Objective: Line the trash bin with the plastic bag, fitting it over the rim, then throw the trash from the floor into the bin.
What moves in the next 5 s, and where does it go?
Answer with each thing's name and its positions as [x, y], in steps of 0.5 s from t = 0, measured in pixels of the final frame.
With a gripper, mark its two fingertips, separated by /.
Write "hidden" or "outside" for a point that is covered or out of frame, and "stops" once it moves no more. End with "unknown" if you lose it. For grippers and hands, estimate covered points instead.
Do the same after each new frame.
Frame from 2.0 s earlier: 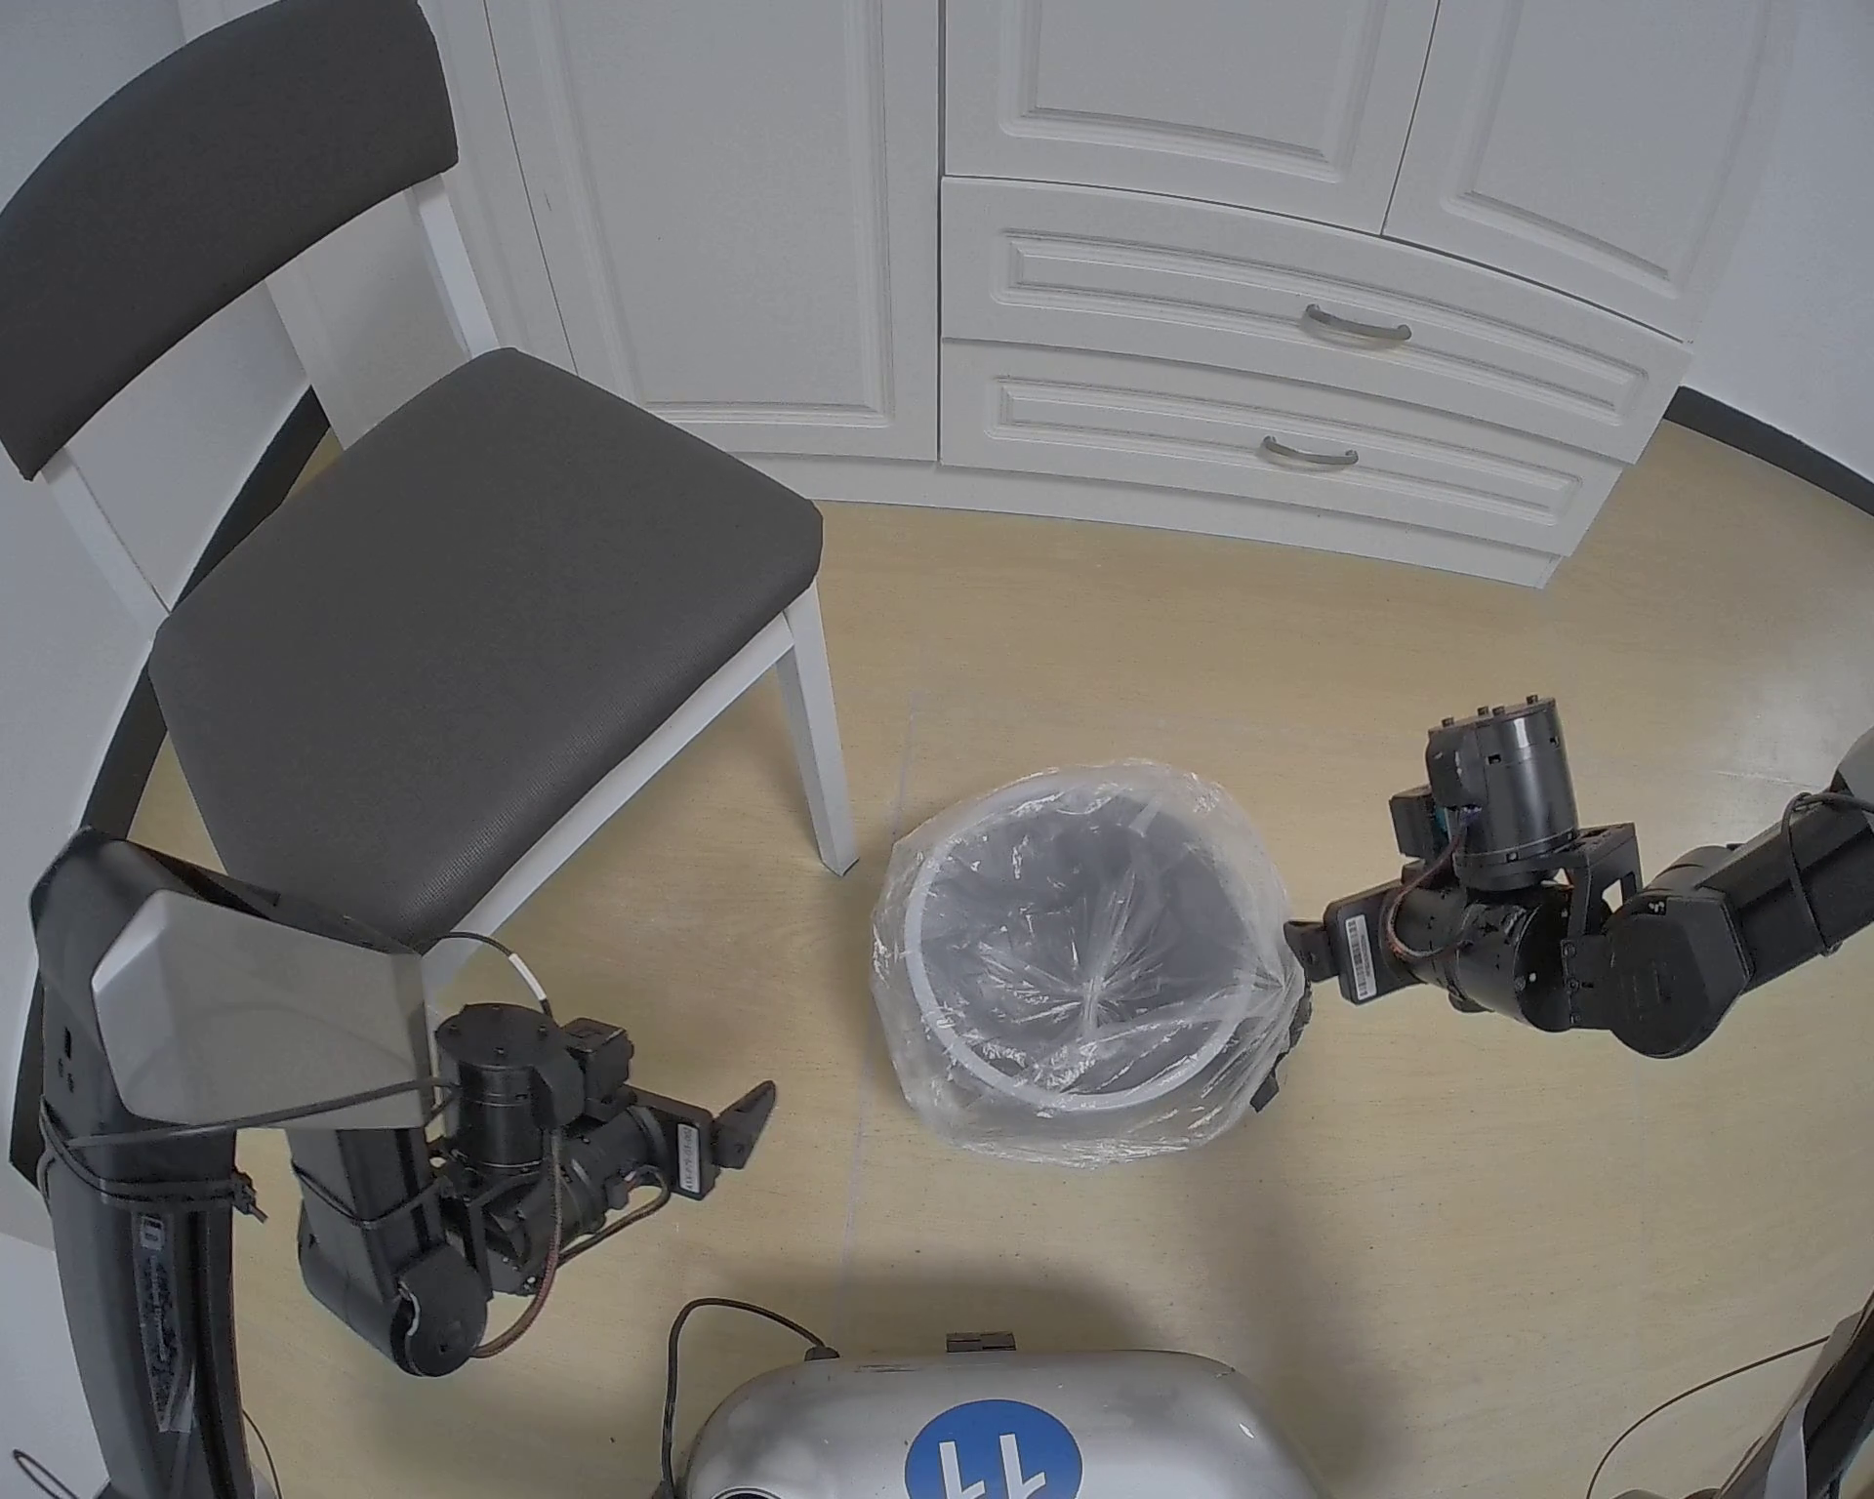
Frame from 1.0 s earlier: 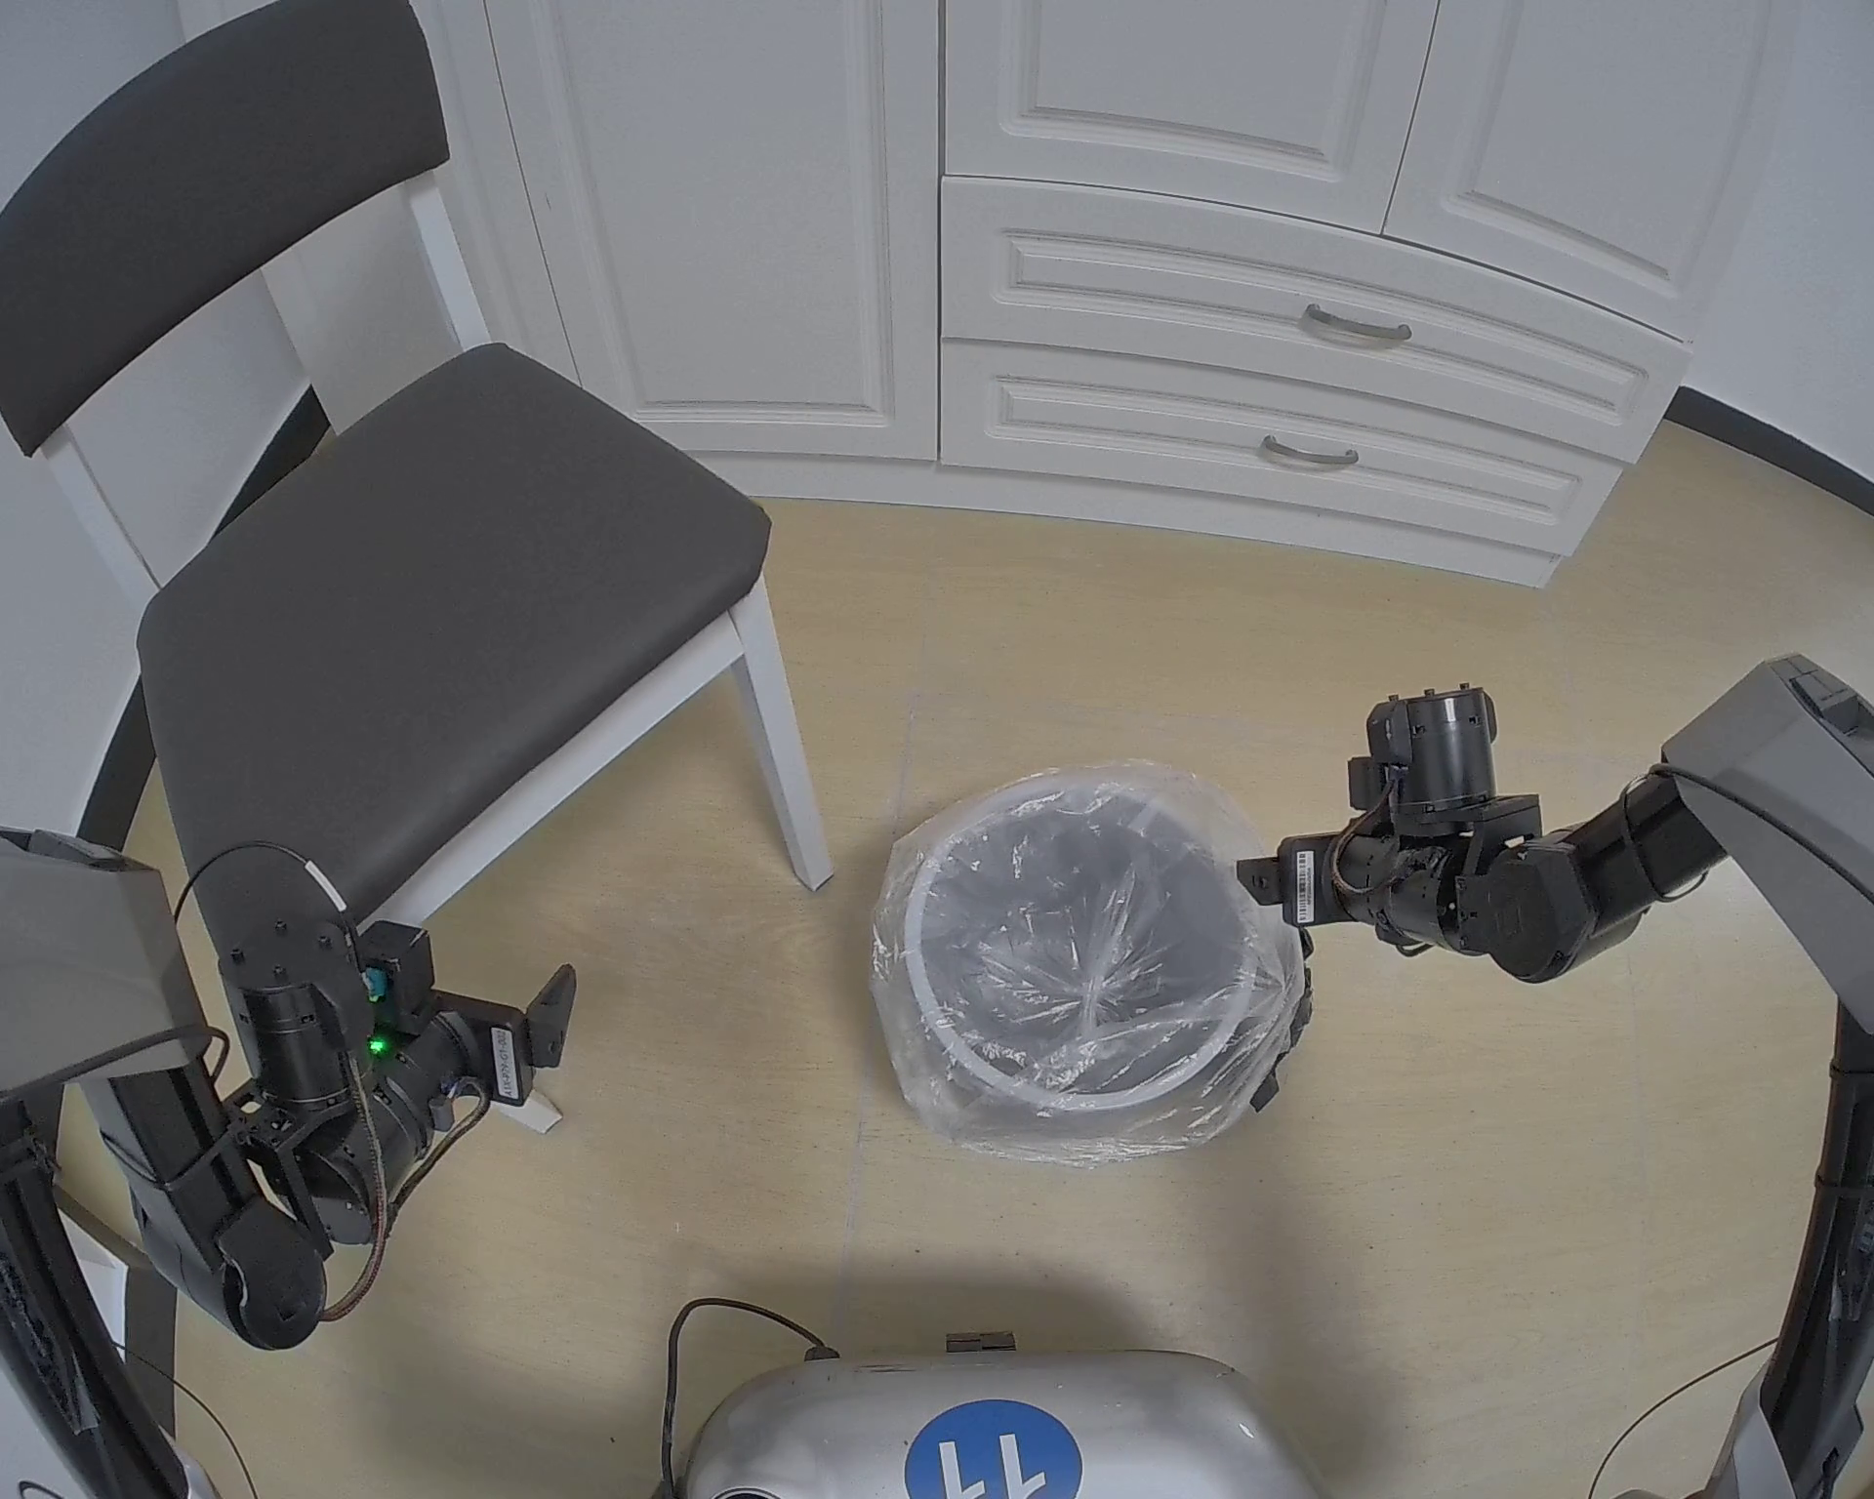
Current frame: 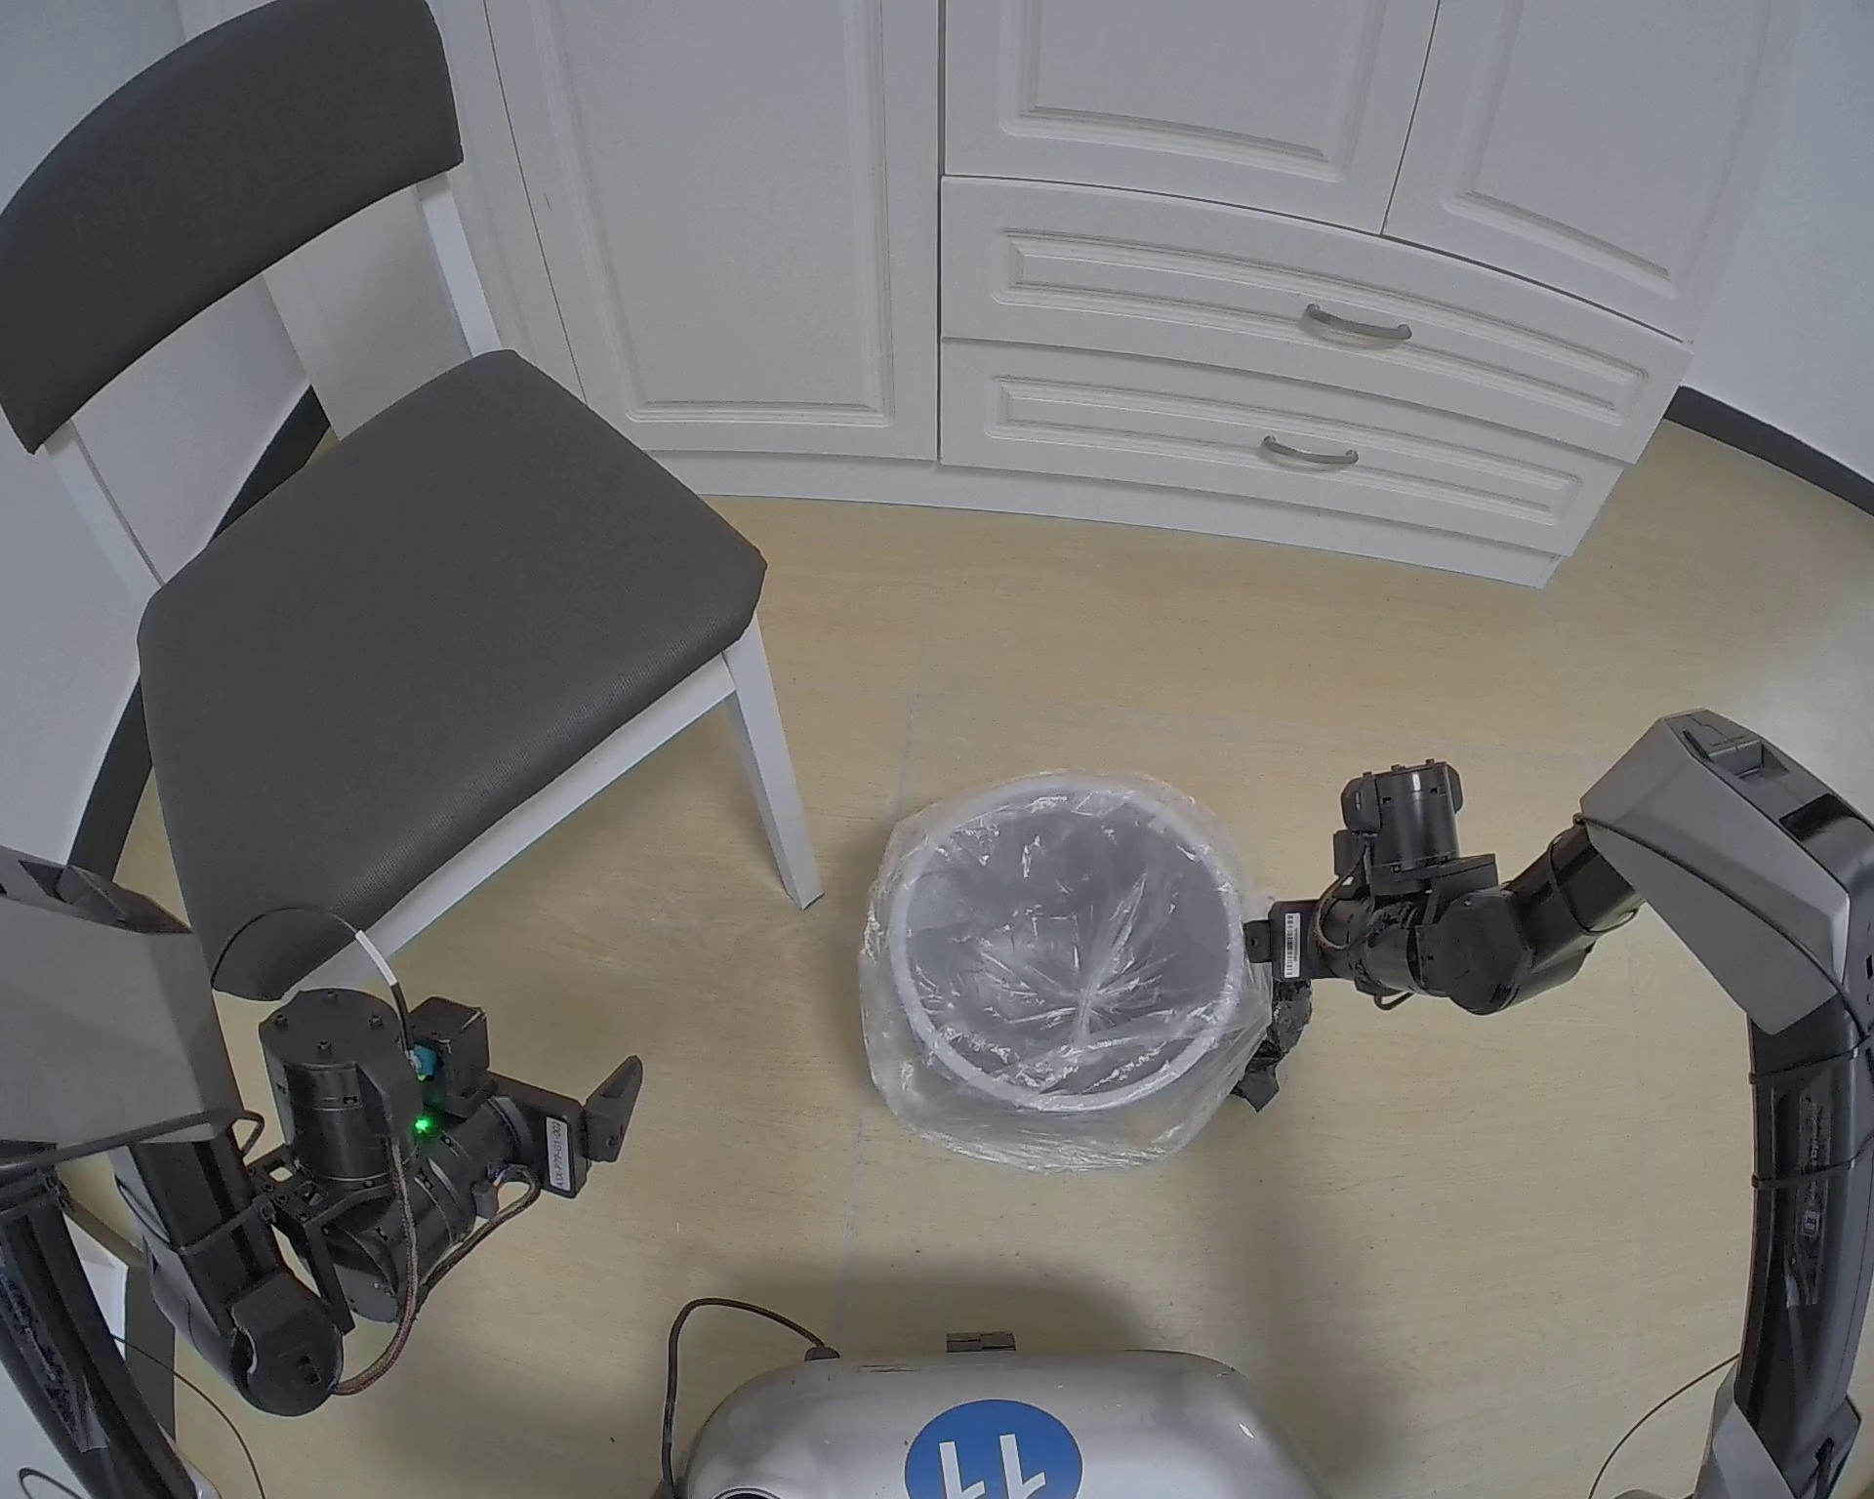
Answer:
robot's left gripper: [481, 1024]/[631, 1070] [493, 1019]/[646, 1067] [532, 1055]/[690, 1117] [559, 1089]/[715, 1152] [595, 1109]/[747, 1154] [585, 1091]/[736, 1130] [560, 1078]/[710, 1110] [556, 1088]/[704, 1112] [551, 1107]/[697, 1121] [443, 1092]/[586, 1098] [417, 1078]/[559, 1084]
robot's right gripper: [1241, 936]/[1354, 927] [1241, 901]/[1354, 900] [1303, 935]/[1420, 896] [1306, 1095]/[1426, 1020] [1185, 1222]/[1311, 1146] [1178, 1103]/[1303, 1063] [1263, 964]/[1380, 949] [1260, 947]/[1374, 943] [1231, 993]/[1343, 983] [1302, 923]/[1425, 899] [1290, 900]/[1411, 881]

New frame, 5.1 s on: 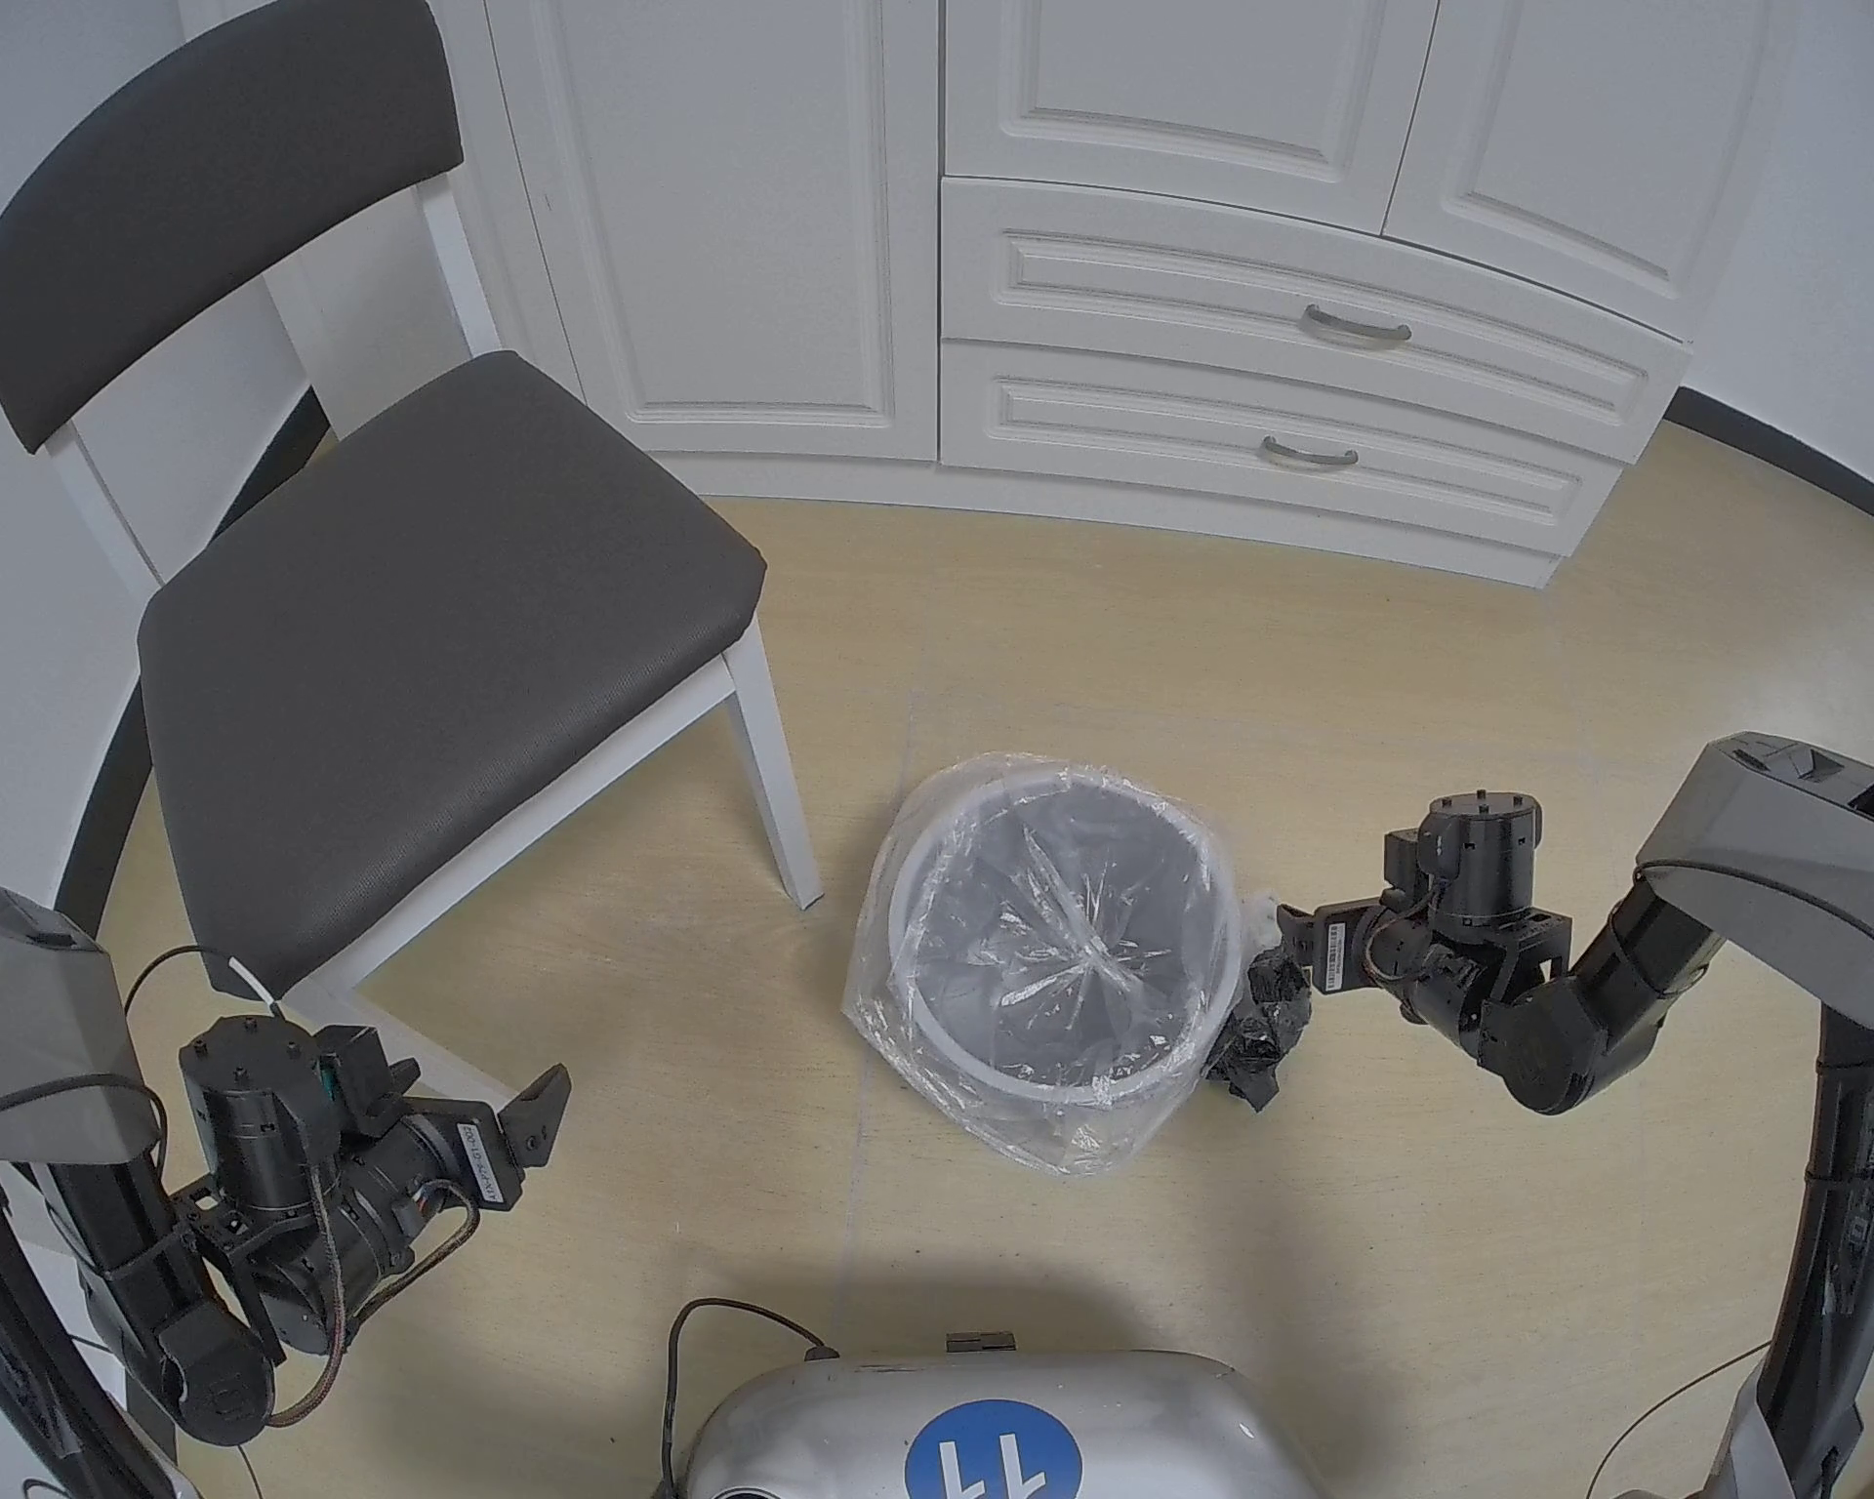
robot's left gripper: [415, 1075]/[557, 1080] [410, 1066]/[552, 1070] [404, 1064]/[545, 1065] [381, 1037]/[524, 1035] [384, 1022]/[530, 1021] [448, 1070]/[599, 1083] [453, 1077]/[604, 1091] [454, 1078]/[605, 1093] [464, 1082]/[617, 1100] stops
robot's right gripper: [1290, 913]/[1393, 896] [1262, 989]/[1268, 988] [1265, 1001]/[1360, 968] [1220, 1072]/[1297, 974] [1197, 1091]/[1257, 983] [1184, 1069]/[1228, 983] [1212, 1019]/[1215, 1013] [1202, 1010]/[1262, 908] [1175, 1010]/[1229, 905] [1186, 988]/[1193, 973] [1197, 972]/[1200, 967]

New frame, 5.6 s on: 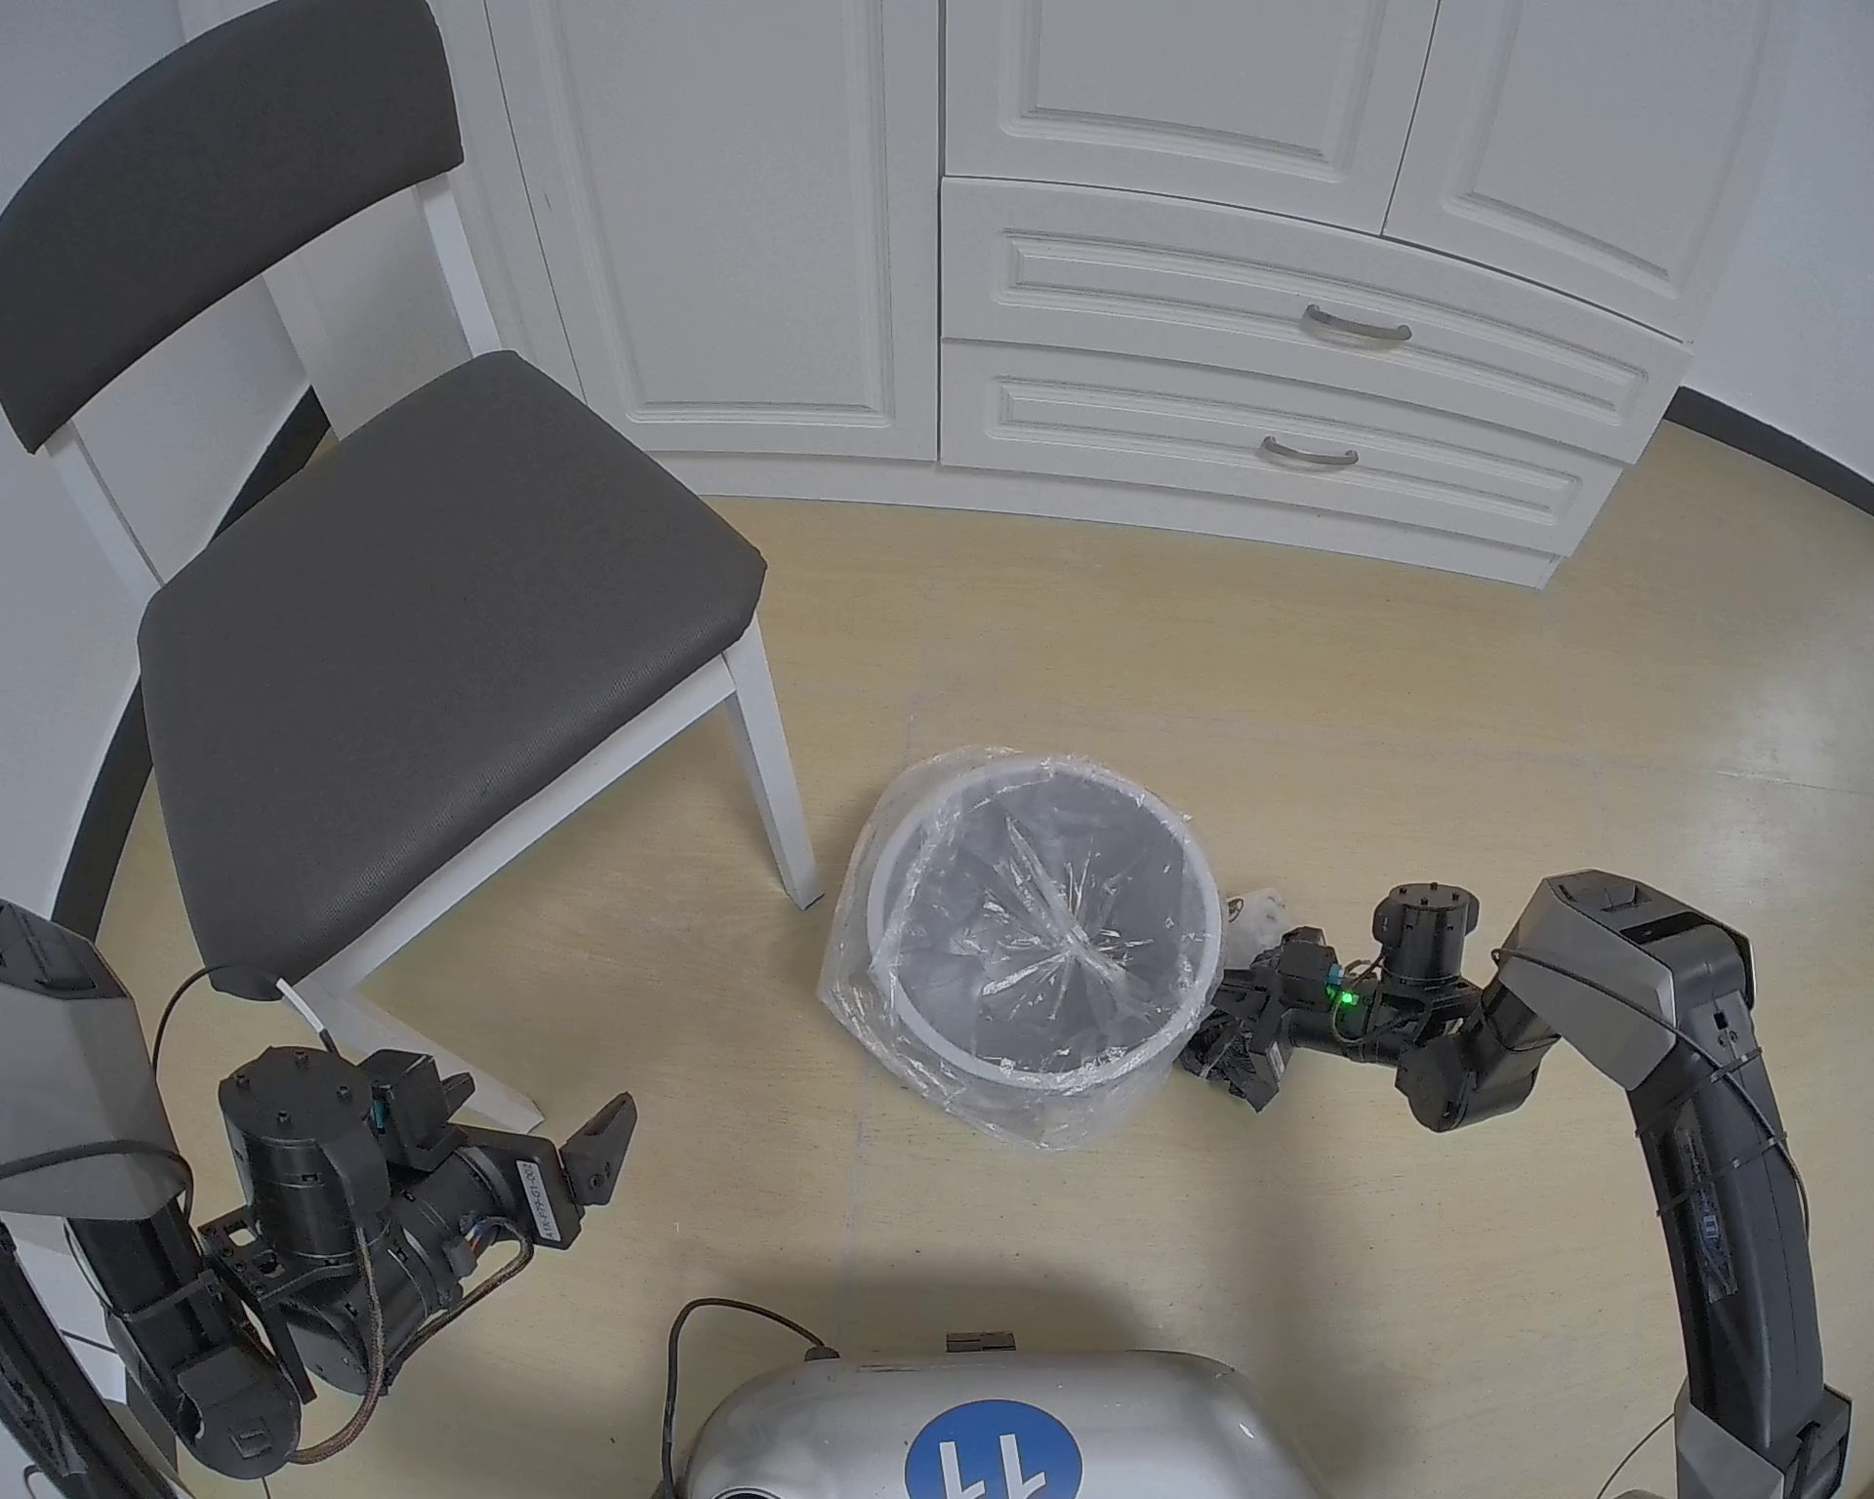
white chair with gray cushions: [401, 536] [401, 536] [401, 536] [402, 534] [408, 519] [416, 495] stops
round gray trash bin: [1045, 925] [1045, 925] [1045, 925] [1045, 924] [1041, 901] [1037, 861] stops
clear plastic bag: [1025, 940] [1025, 940] [1025, 940] [1025, 939] [1023, 919] [1019, 884] stops
crumpled black plastic: [1245, 1019] [1245, 1019] [1245, 1019] [1245, 1018] [1243, 999] [1239, 966] [1239, 966] [1239, 966] [1237, 964] [1254, 958] [1285, 949]
white printed wrapper: [1242, 946] [1242, 946] [1242, 946] [1242, 944] [1240, 925] [1236, 893] [1236, 893] [1236, 893] [1234, 891] [1240, 893] [1253, 899]
robot's left gripper: [470, 1088]/[624, 1107] [478, 1094]/[631, 1115] [491, 1101]/[646, 1126] [502, 1110]/[666, 1138] [518, 1112]/[686, 1137] [528, 1092]/[703, 1121] [534, 1088]/[715, 1135] [475, 1053]/[656, 1102] [474, 1056]/[656, 1104] [501, 1063]/[688, 1121] [507, 1060]/[702, 1126]
robot's right gripper: [1195, 986]/[1198, 981] [1177, 1030]/[1220, 938] [1252, 982]/[1311, 874] [1371, 938]/[1432, 884] [1419, 881]/[1513, 870] [1333, 858]/[1443, 851] [1263, 918]/[1373, 918] [1237, 938]/[1342, 939] [1199, 969]/[1298, 984] [1242, 976]/[1247, 977] [1320, 959]/[1325, 959]

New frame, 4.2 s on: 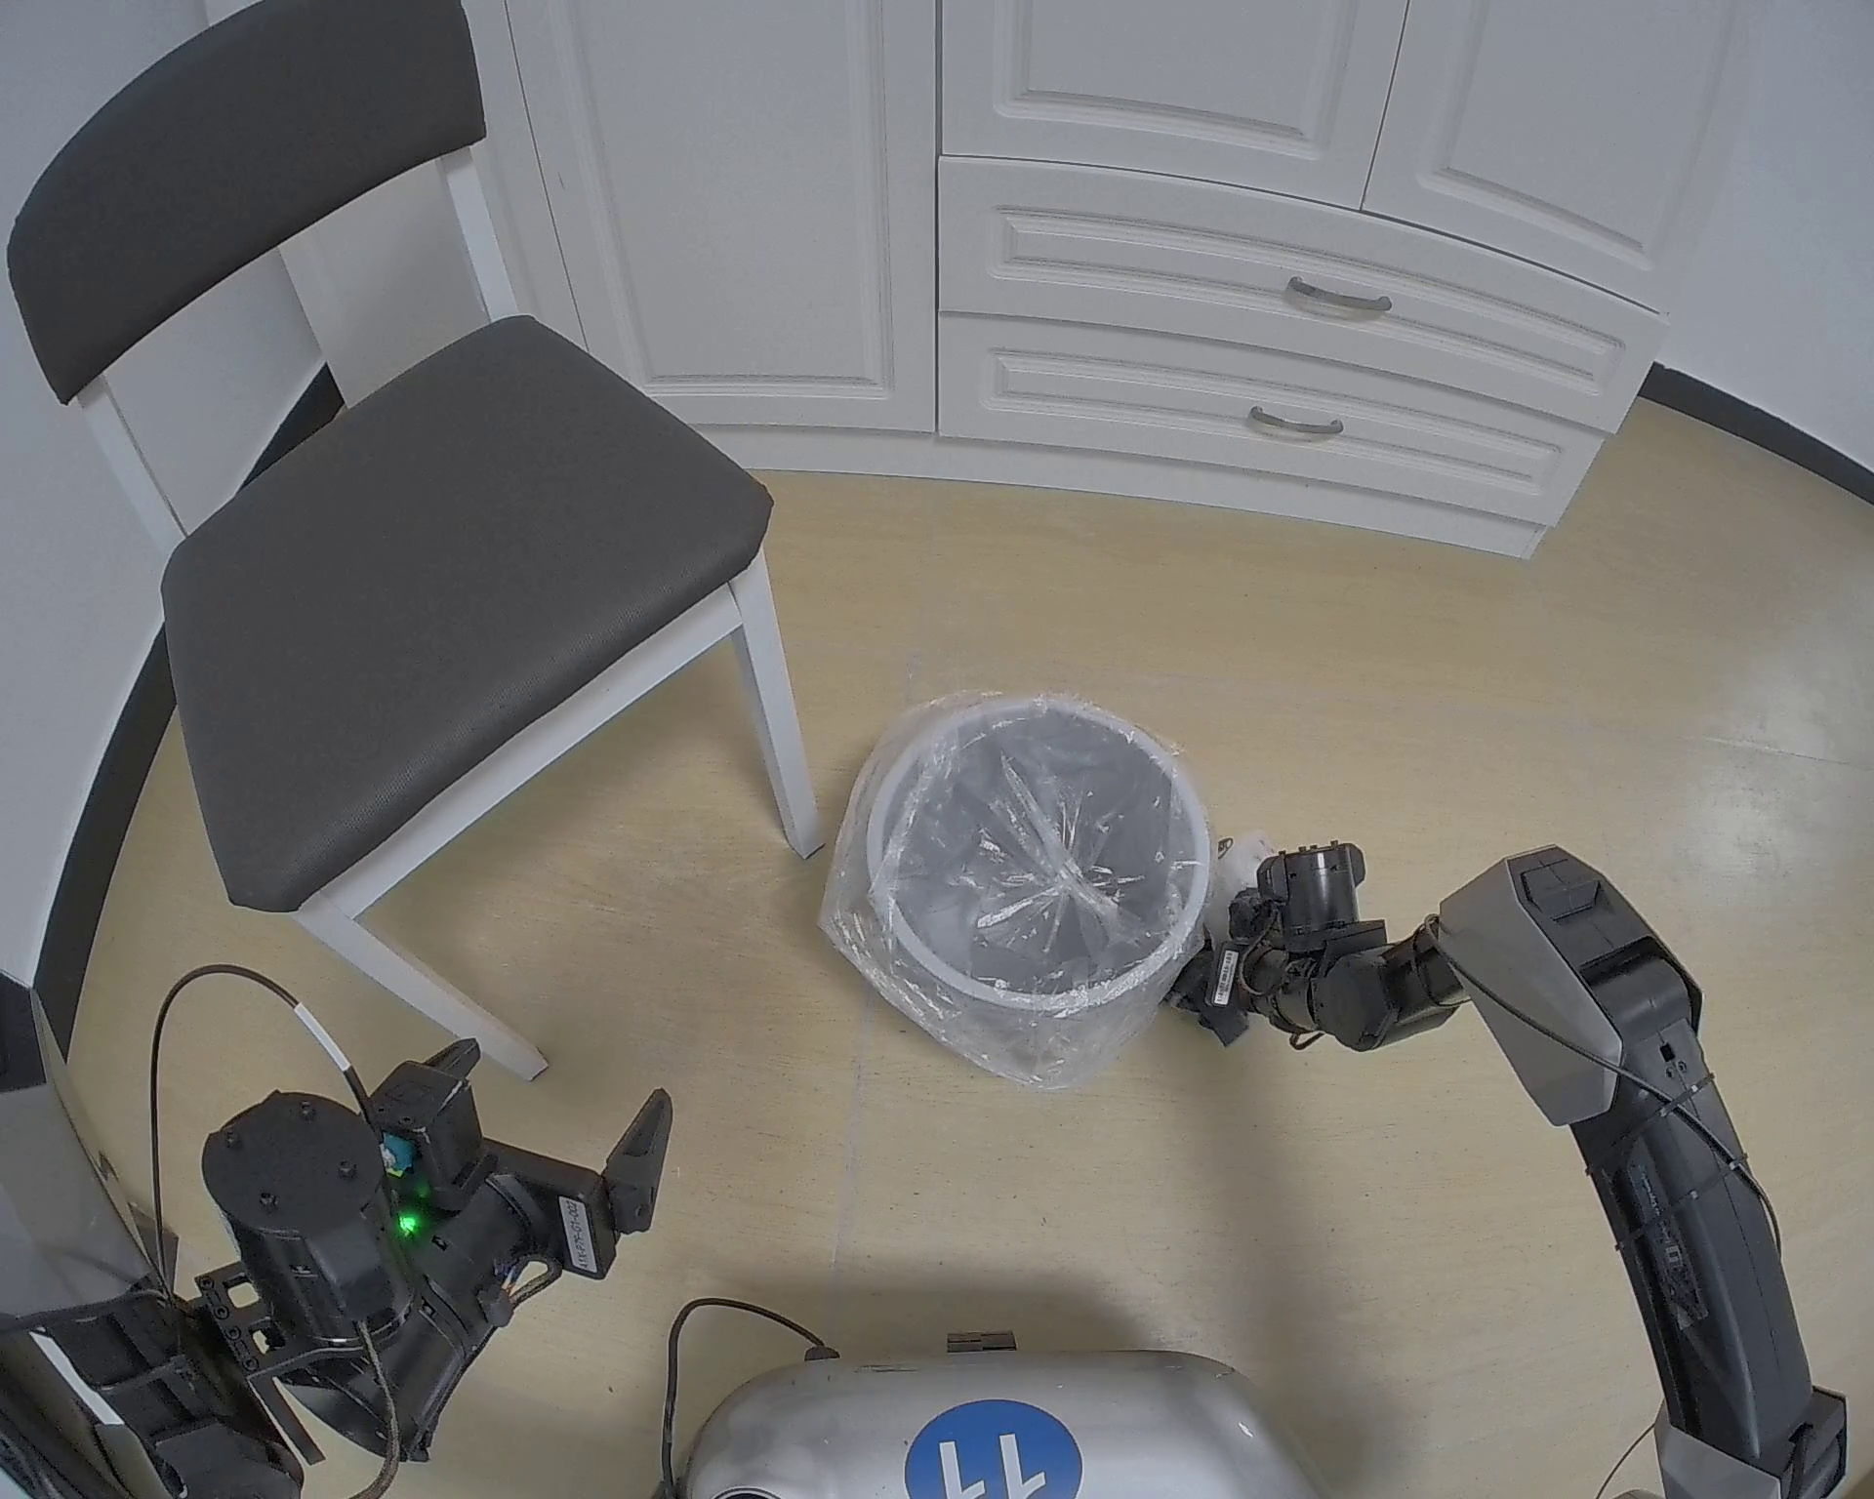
crumpled black plastic: [1236, 963] [1267, 954] [1334, 869] [1340, 713] [1233, 781] [1152, 841] [1117, 850] [1064, 867] [1012, 884] [1018, 878] [1053, 848]
white printed wrapper: [1233, 890] [1245, 896] [1293, 815] [1264, 634] [1125, 709] [1100, 767] [1136, 793] hidden hidden hidden hidden
robot's left gripper: [476, 1056]/[657, 1104] [499, 1059]/[689, 1119] [513, 1062]/[709, 1130] [503, 1043]/[704, 1116] [440, 977]/[650, 1059] [419, 953]/[629, 1036] stops
robot's right gripper: [1219, 971]/[1267, 979] [1263, 987]/[1268, 987] [1368, 891]/[1373, 892] [1434, 678]/[1440, 680] [1256, 796]/[1263, 796] [1207, 842]/[1215, 845] [1146, 886]/[1154, 889] [1065, 918]/[1072, 922] [1008, 924]/[1015, 928] [1028, 903]/[1034, 908] [1062, 885]/[1067, 890]

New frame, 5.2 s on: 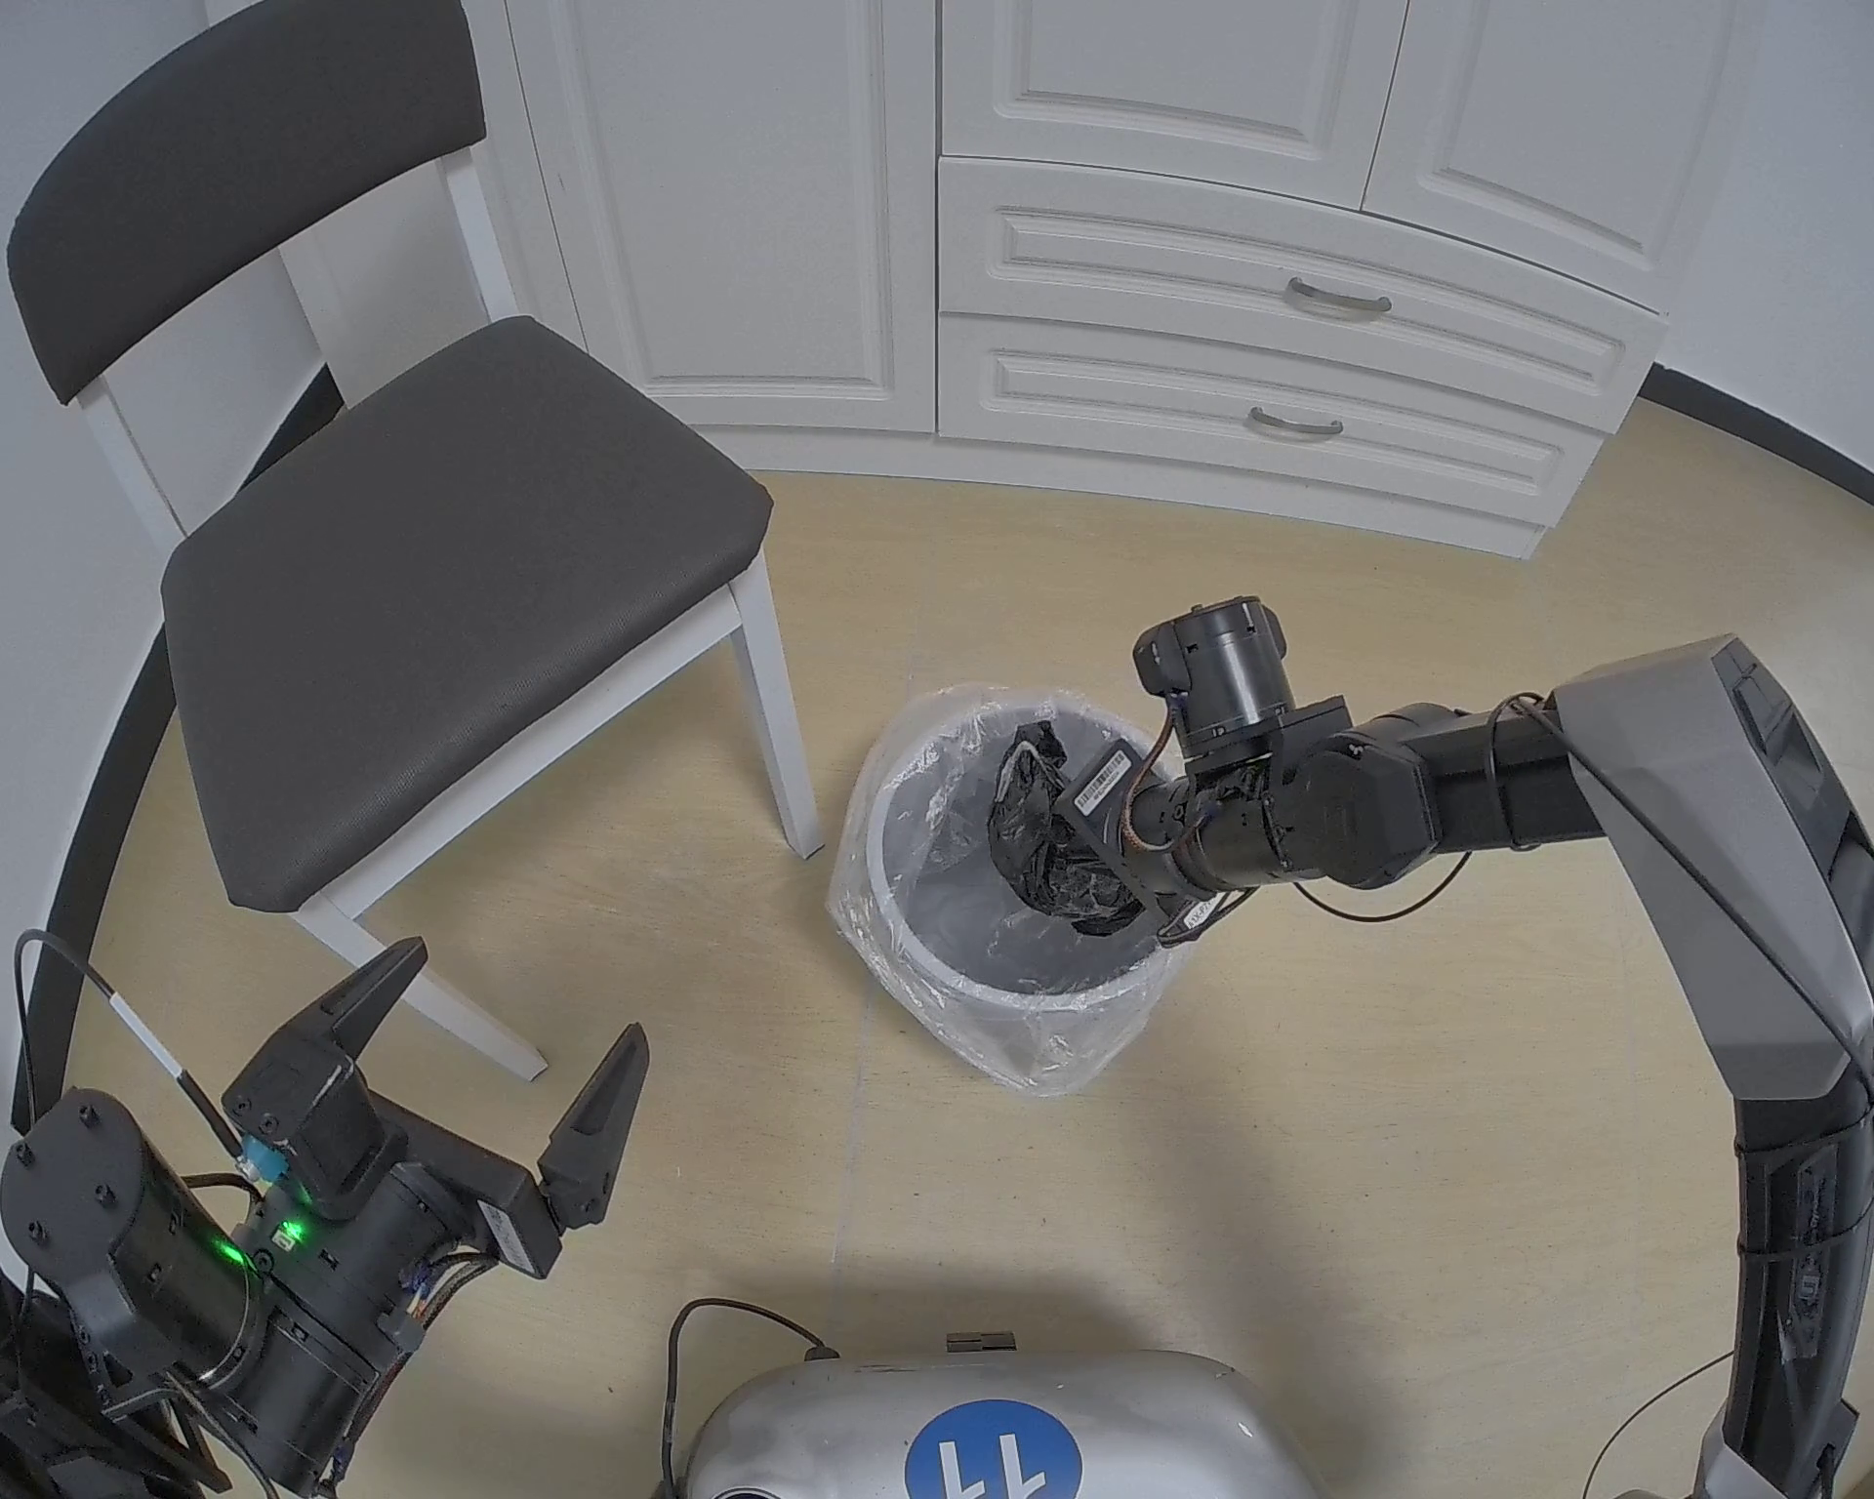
crumpled black plastic: [1069, 834] [1040, 870] [1019, 913] stops
robot's left gripper: [423, 958]/[633, 1042] [423, 957]/[633, 1041] [425, 960]/[635, 1045] [427, 962]/[637, 1046] [462, 994]/[668, 1080] [541, 1080]/[709, 1155] [647, 966]/[787, 1009] [699, 904]/[828, 934] [728, 905]/[864, 939] [724, 899]/[853, 931] [748, 885]/[871, 905]
robot's right gripper: [1075, 852]/[1080, 858] [1047, 901]/[1052, 906] [997, 854]/[1086, 947] [1038, 761]/[1157, 855] [1185, 854]/[1336, 842] [1306, 802]/[1456, 754] [1345, 806]/[1490, 758] [1362, 793]/[1505, 750] [1356, 799]/[1497, 756] stops

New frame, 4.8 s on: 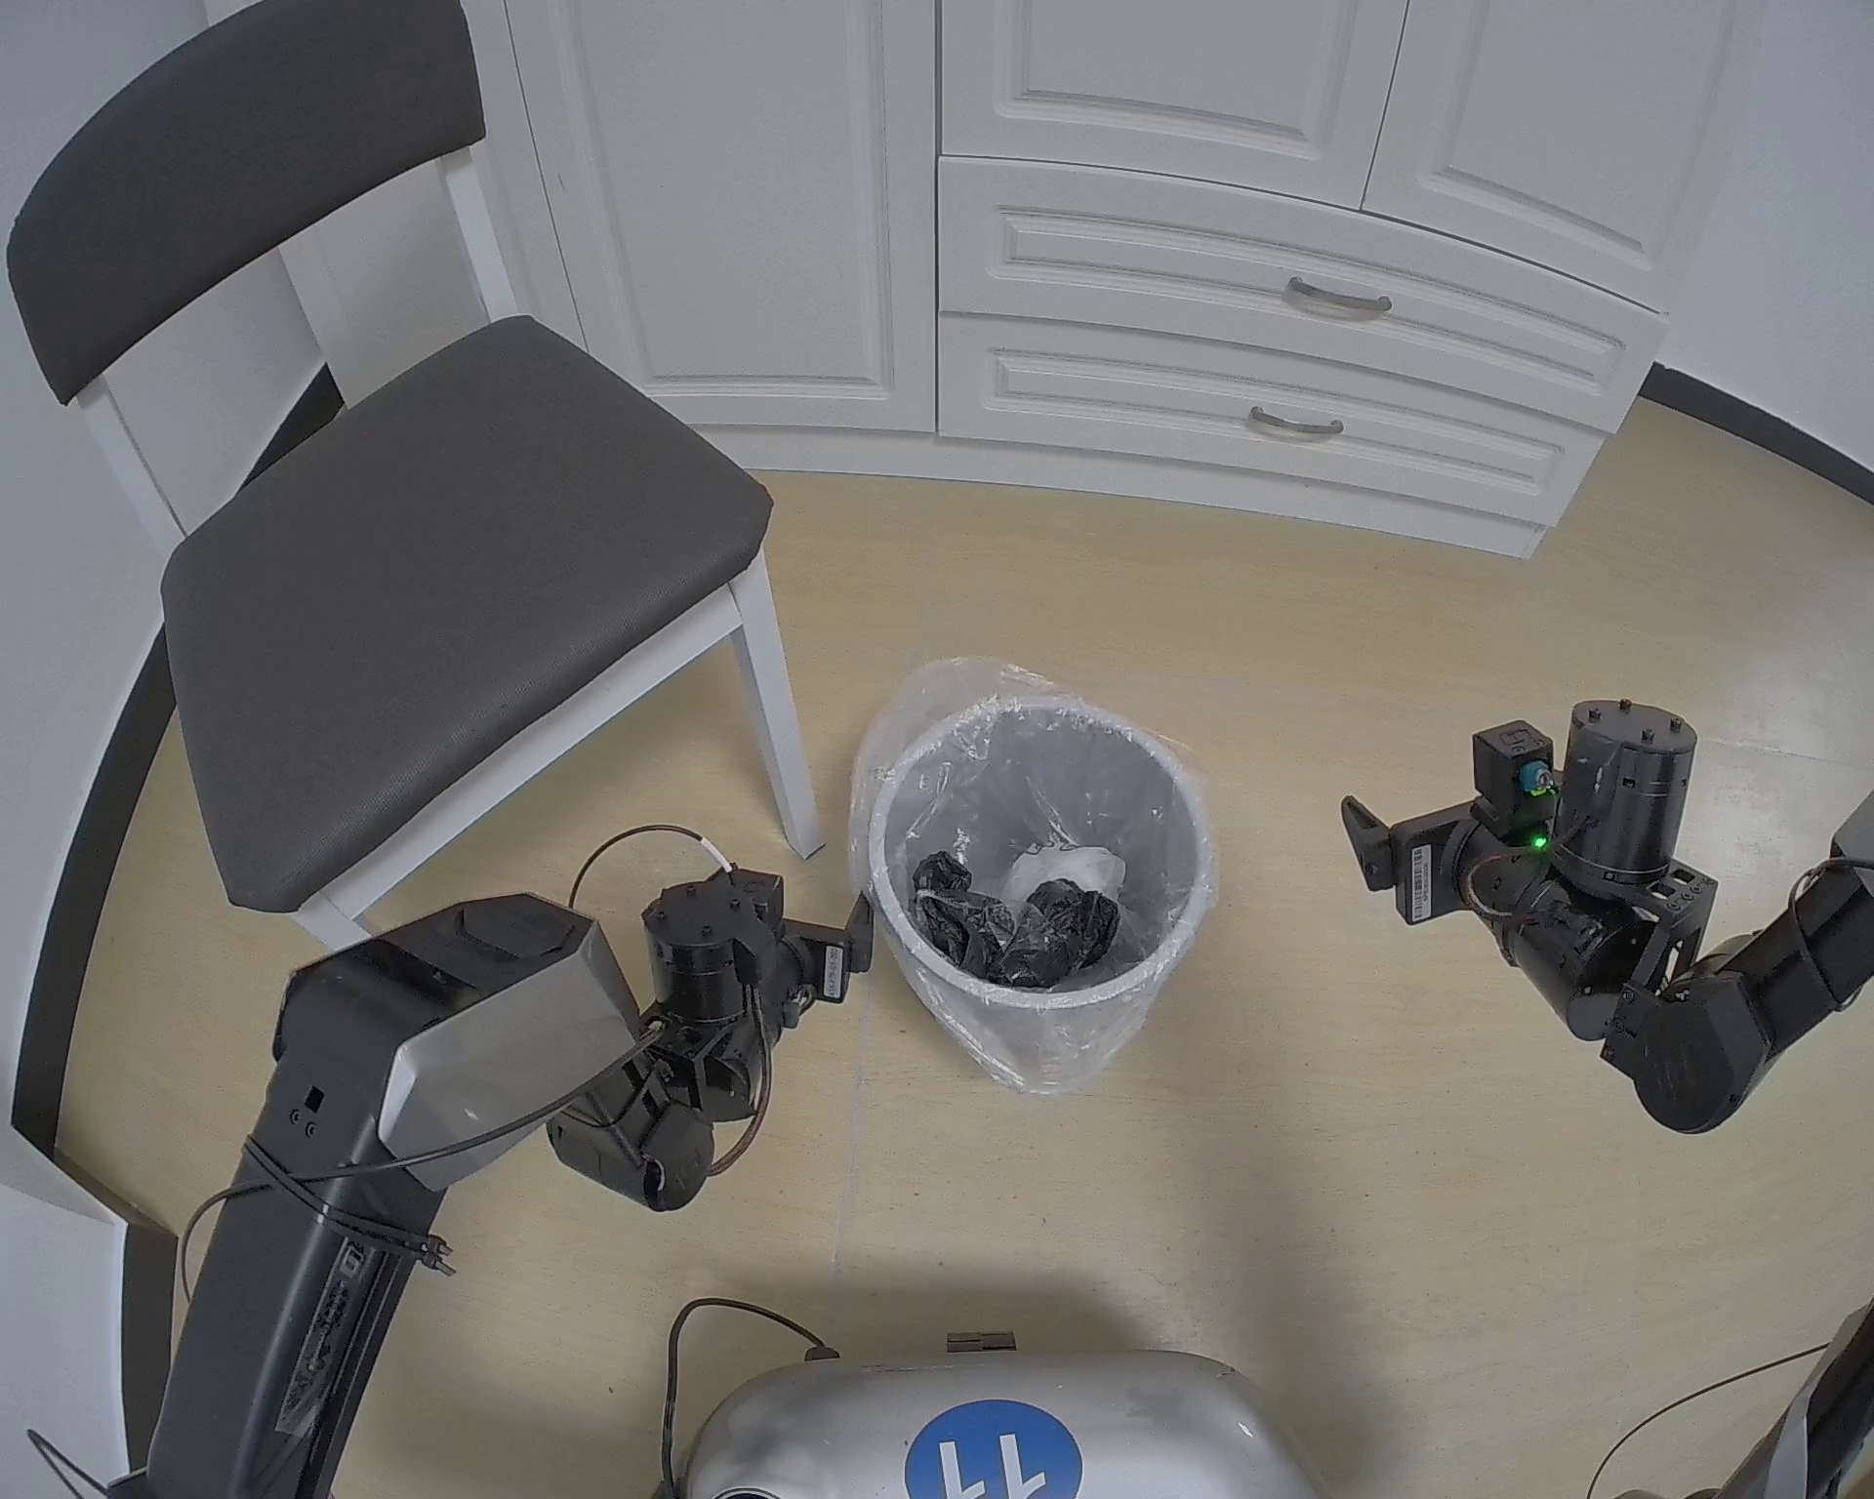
robot's left gripper: [734, 875]/[861, 897] [749, 919]/[868, 942] [710, 962]/[831, 989] [682, 915]/[839, 962] [464, 689]/[665, 722] [91, 650]/[238, 645] outside outside outside outside/[70, 1214] [73, 1252]/[201, 1312]
robot's right gripper: [1355, 804]/[1495, 762] [1347, 819]/[1486, 776] [1352, 816]/[1490, 773] [1411, 780]/[1551, 740] [1491, 707]/[1634, 686] [1604, 761]/[1745, 733] [1854, 846]/outside outside outside outside [1793, 1226]/outside

